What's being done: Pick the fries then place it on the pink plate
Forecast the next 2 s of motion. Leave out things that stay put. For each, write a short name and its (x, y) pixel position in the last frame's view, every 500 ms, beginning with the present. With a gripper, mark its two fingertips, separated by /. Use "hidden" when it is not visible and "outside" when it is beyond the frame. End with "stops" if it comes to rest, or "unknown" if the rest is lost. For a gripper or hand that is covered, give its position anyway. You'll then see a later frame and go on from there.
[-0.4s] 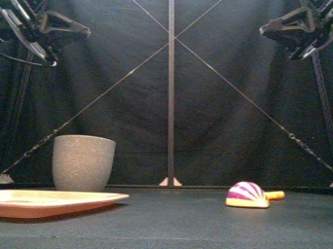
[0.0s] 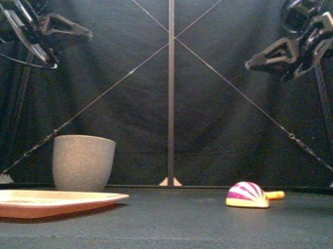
right gripper: (247, 64)/(248, 67) (245, 83)/(246, 99) (265, 99)/(266, 119) (271, 132)/(277, 145) (274, 152)/(283, 160)

